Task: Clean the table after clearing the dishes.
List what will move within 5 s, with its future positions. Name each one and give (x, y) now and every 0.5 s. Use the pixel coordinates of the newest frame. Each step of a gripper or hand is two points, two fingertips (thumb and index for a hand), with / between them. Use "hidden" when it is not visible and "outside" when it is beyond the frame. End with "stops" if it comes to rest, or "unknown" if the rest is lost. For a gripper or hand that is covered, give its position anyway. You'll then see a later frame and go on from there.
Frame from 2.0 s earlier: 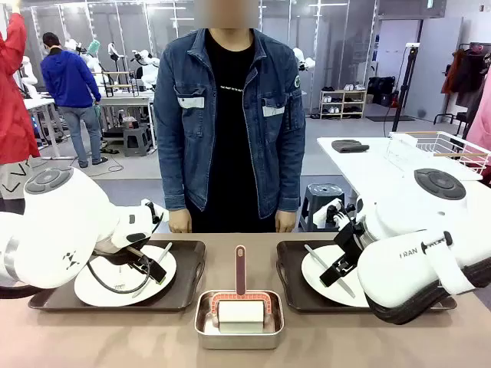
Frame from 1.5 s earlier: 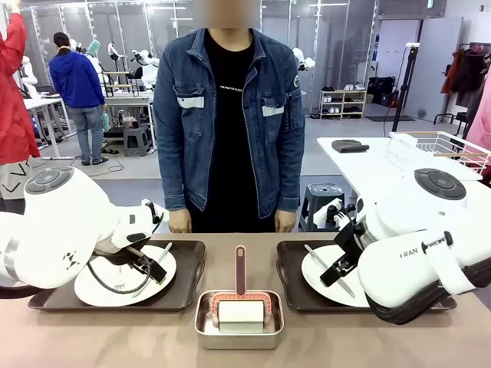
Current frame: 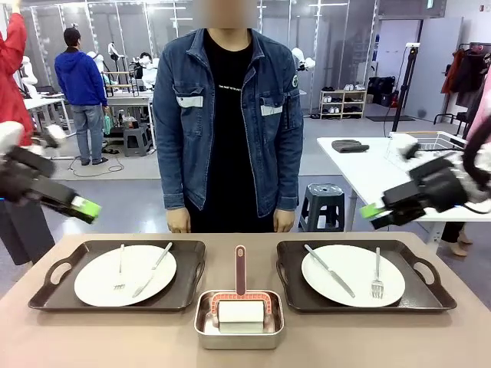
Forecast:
dark brown tray: (363, 276) (363, 276) (363, 276) (363, 276) (363, 276) (363, 276) (355, 269) (348, 261) (322, 234) (343, 197) (356, 181)
white plate: (353, 276) (353, 276) (353, 276) (353, 276) (353, 276) (353, 276) (348, 268) (342, 260) (321, 232) (344, 194) hidden
silver knife: (330, 271) (330, 271) (330, 271) (330, 271) (330, 271) (330, 271) (326, 264) (323, 258) (307, 234) (335, 199) hidden
silver fork: (377, 274) (377, 274) (377, 274) (377, 274) (377, 274) (377, 274) (371, 265) (364, 255) (335, 224) (347, 189) hidden
hand on the left: (189, 231)/(184, 236) (189, 231)/(185, 236) (189, 231)/(185, 236) (188, 231)/(183, 236) (210, 228)/(206, 234) (261, 233)/(260, 244) (266, 239)/(264, 249) (272, 245)/(269, 254) (258, 232)/(258, 238) (305, 204)/(300, 208) (332, 186)/(327, 190)
hand on the right: (275, 229)/(279, 234) (275, 229)/(279, 233) (274, 229)/(279, 233) (273, 228)/(278, 233) (298, 225)/(304, 230) (383, 219)/(390, 228) (376, 225)/(385, 229) (369, 232)/(381, 231) (329, 202)/(338, 201) (325, 175)/(332, 173) outside
robot's left gripper: (88, 213)/(89, 219) outside outside outside stops
robot's right gripper: (379, 227)/(371, 213) outside outside outside outside outside outside outside outside outside (457, 245)/(449, 236)

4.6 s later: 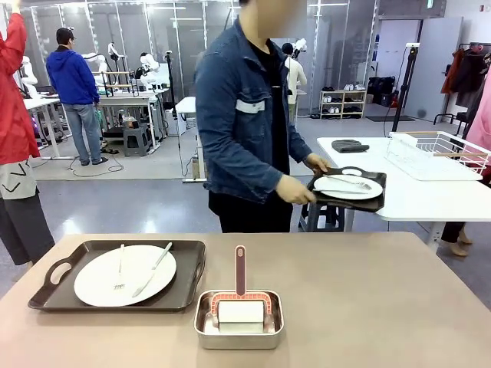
dark brown tray: (348, 189) (358, 179) (368, 168) (370, 168) stops
white plate: (348, 187) hidden hidden hidden hidden (372, 166) stops
silver knife: (341, 192) hidden hidden hidden hidden (368, 168) (368, 166) hidden hidden hidden hidden
silver fork: (349, 182) hidden hidden hidden hidden (370, 163) (370, 163) (370, 163) hidden hidden hidden
hand on the left: (315, 199)/(308, 202) (336, 182)/(331, 187) (357, 166)/(354, 173) (365, 165)/(361, 171) (372, 163)/(367, 169) (378, 161)/(372, 167) (375, 159)/(369, 165) outside outside outside outside
robot's right gripper: outside (423, 239)/(415, 235) (331, 272)/(326, 290) (329, 273)/(326, 292) (327, 269)/(324, 289) (282, 238)/(286, 255) (253, 235)/(259, 250) (246, 247)/(252, 261) (241, 259)/(246, 270) (243, 274)/(243, 275) (243, 273)/(244, 276)

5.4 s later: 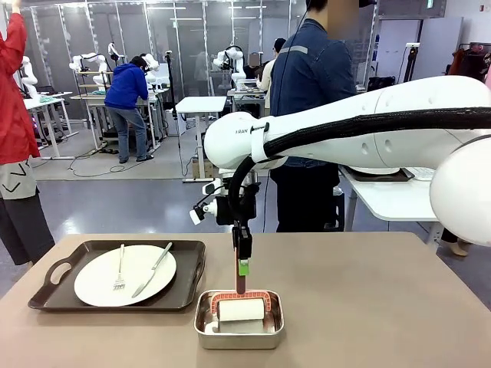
pink lint roller: (241, 291) (266, 257) (300, 254) (307, 259) (319, 257) (316, 260) (309, 265) (314, 272) (337, 274) (378, 275) (414, 275)
silver fork: hidden (370, 163) hidden hidden (370, 128) (368, 127) (366, 126) (376, 122) (397, 118) (405, 132) (414, 134)
dark gray cloth: hidden (353, 132) hidden (357, 118) (367, 121) (365, 120) (359, 120) (356, 123) (347, 127) (347, 132) hidden
hand on the left: outside (365, 161)/(361, 166) outside (373, 133)/(371, 140) (368, 130)/(366, 137) (365, 127)/(363, 134) (363, 124)/(361, 132) (373, 121)/(372, 128) (399, 119)/(400, 124) (400, 138)/(403, 143) (385, 164)/(386, 170)
hand on the right: outside outside outside outside (360, 122)/(368, 121) (357, 119)/(365, 118) (353, 115)/(361, 114) outside outside outside outside
robot's right gripper: (243, 272)/(244, 274) (256, 241)/(254, 243) (322, 238)/(316, 237) (326, 247)/(320, 244) (336, 245)/(330, 242) (332, 256)/(326, 252) (327, 257)/(322, 252) (327, 265)/(322, 260) (356, 269)/(351, 264) (402, 268)/(396, 264) (435, 264)/(428, 261)

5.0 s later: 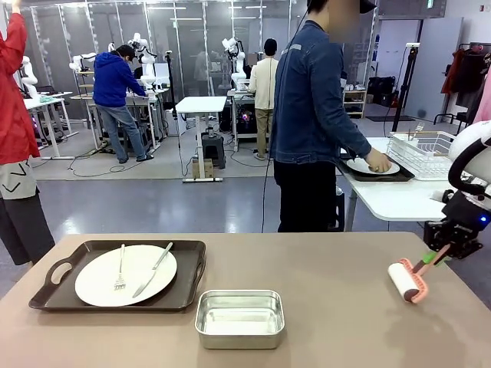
pink lint roller: (414, 275) (450, 275) (456, 252) (457, 256) (457, 258) (449, 253) (406, 225) (316, 220) (277, 248) (259, 270) (255, 274)
white plate: (372, 166) (370, 163) (365, 142) (369, 141) (375, 142) (383, 141) (391, 132) hidden hidden (453, 140) (457, 140)
dark gray cloth: hidden (361, 130) (376, 131) (379, 130) (379, 130) (371, 136) hidden hidden hidden hidden hidden
hand on the left: (385, 164)/(386, 170) (379, 163)/(380, 169) (365, 138)/(364, 145) (365, 138)/(365, 144) (366, 138)/(367, 145) (376, 138)/(374, 146) (382, 131)/(382, 138) outside outside (451, 127)/(452, 136) (423, 144)/(422, 152)
hand on the right: outside (353, 127)/(360, 125) (366, 133)/(370, 129) (367, 131)/(372, 128) (368, 130)/(374, 127) outside outside outside outside outside outside
robot's right gripper: (435, 264)/(428, 261) (466, 258)/(457, 257) (471, 237)/(462, 237) (472, 244)/(463, 244) (472, 243)/(463, 242) (472, 243)/(463, 242) (422, 214)/(415, 215) (321, 197)/(318, 202) (266, 249)/(265, 255) (269, 248)/(269, 254) (254, 256)/(254, 262)

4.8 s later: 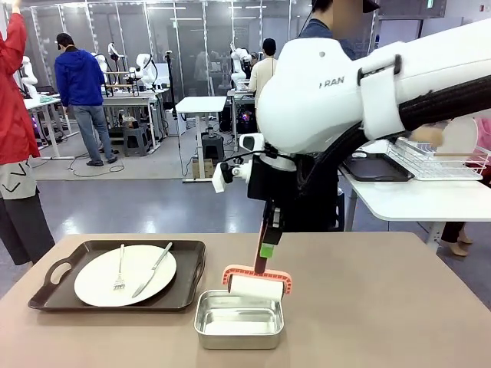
pink lint roller: (259, 270) (250, 280) (241, 291) (236, 296) stops
hand on the left: (440, 136)/(439, 145) (396, 155)/(395, 162) (352, 174)/(352, 179) (318, 186)/(318, 191) (299, 190)/(296, 195) (275, 194)/(270, 200) (229, 200)/(225, 206) (192, 208)/(188, 215) (188, 223)/(185, 230) (181, 228)/(177, 235) (158, 230)/(155, 237)
hand on the right: outside outside outside outside outside (311, 180)/(313, 185) (292, 196)/(294, 202) (277, 213)/(279, 219) (277, 229)/(281, 235) (274, 229)/(278, 235) (251, 230)/(255, 236)
robot's right gripper: (265, 250)/(265, 256) (239, 265)/(238, 270) (238, 274)/(237, 279) (239, 276)/(238, 281) (241, 258)/(238, 277) (240, 248)/(238, 269) (240, 246)/(238, 267) (240, 247)/(237, 268) (242, 242)/(237, 260) (298, 225)/(293, 222) (381, 251)/(389, 229)

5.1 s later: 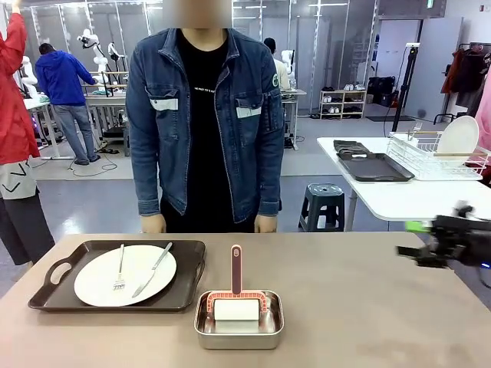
dark brown tray: (121, 276) (121, 276) (121, 276) (121, 276) (132, 269) (158, 251) (184, 233) (290, 187) (346, 159) (358, 155) (365, 163)
white plate: (125, 276) (125, 276) (125, 276) (125, 276) (135, 268) (160, 250) (185, 231) (292, 184) (346, 157) (356, 152) (365, 159)
silver knife: (153, 271) (153, 271) (153, 271) (153, 271) (160, 263) (179, 246) (198, 228) (296, 182) (344, 155) (352, 150) (362, 157)
silver fork: (120, 268) (120, 268) (120, 268) (120, 268) (130, 262) (153, 245) (176, 228) (282, 186) (338, 159) (349, 154) (359, 161)
hand on the left: (164, 229)/(160, 236) (173, 230)/(168, 237) (176, 230)/(171, 236) (152, 221)/(144, 228) (136, 216)/(126, 222) (132, 217)/(122, 223) (129, 218)/(117, 223) (241, 191)/(234, 197) (329, 170)/(322, 176) (360, 165)/(354, 171) (371, 170)/(364, 176)
hand on the right: (256, 230)/(261, 236) (259, 229)/(264, 235) (262, 229)/(267, 235) (244, 220)/(246, 225) (233, 213)/(235, 219) (233, 212)/(239, 216) (233, 210)/(242, 213) (291, 168)/(298, 168) (315, 147)/(319, 146) outside outside
robot's left gripper: outside outside outside outside outside outside outside outside outside (116, 184)/(111, 170) (134, 207)/(132, 190)
robot's right gripper: (401, 251)/(411, 227) outside outside outside stops

